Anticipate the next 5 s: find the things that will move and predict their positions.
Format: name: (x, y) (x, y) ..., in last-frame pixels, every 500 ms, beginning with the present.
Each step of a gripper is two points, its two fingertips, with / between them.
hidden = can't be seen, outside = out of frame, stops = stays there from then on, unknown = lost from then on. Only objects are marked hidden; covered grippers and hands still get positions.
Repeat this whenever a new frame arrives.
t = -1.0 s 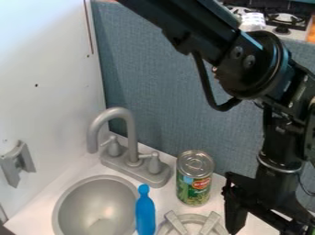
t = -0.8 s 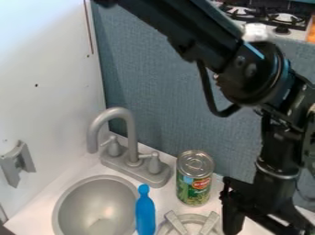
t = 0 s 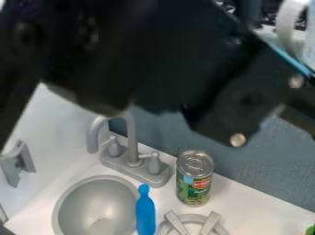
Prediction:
black robot gripper: outside outside outside outside outside outside outside (205, 233)/(213, 233) (190, 232)/(199, 233) (189, 232)/(198, 233) (188, 233)/(196, 233)

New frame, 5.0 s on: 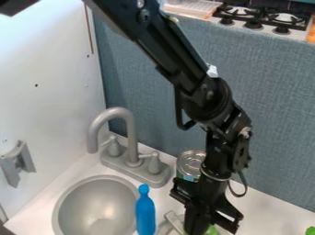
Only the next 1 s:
black robot gripper: (188, 233)/(196, 233) (187, 227)/(208, 233) (199, 211)/(238, 233)

